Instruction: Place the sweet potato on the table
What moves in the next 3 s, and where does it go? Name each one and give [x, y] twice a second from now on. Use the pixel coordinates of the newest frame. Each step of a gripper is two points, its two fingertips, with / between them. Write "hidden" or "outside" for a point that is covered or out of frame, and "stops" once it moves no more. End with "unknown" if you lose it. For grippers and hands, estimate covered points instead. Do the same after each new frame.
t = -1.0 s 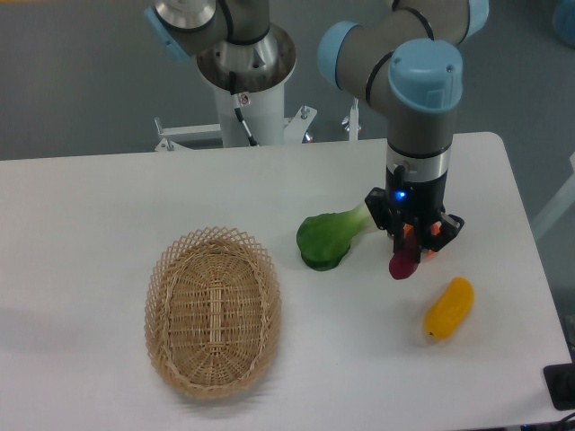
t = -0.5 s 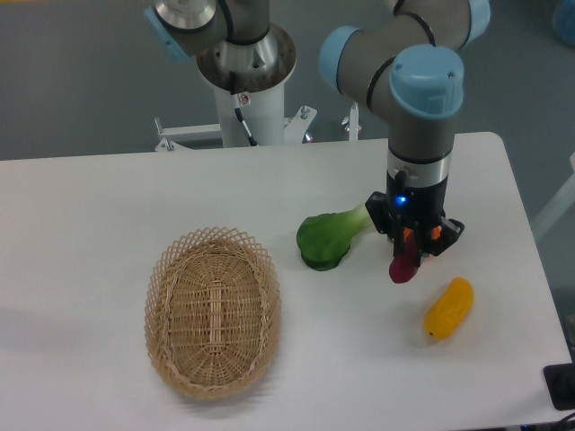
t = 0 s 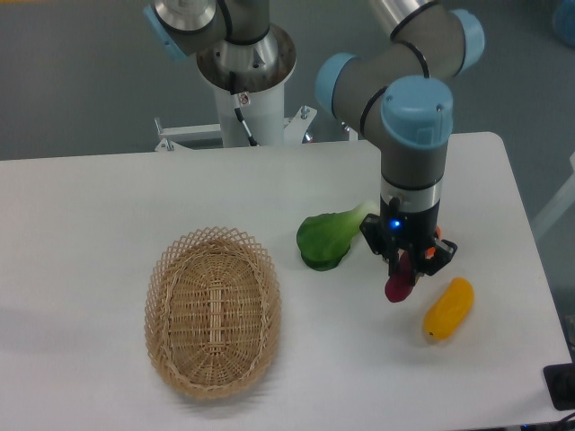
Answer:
purple sweet potato: [402, 277] [397, 324] [387, 355] [381, 359] stops
gripper: [413, 279]/[394, 272] [413, 333]/[394, 328] [398, 363]/[380, 357] [390, 366]/[369, 357] [420, 368]/[369, 349] [460, 324]/[403, 301] [500, 262]/[445, 235]

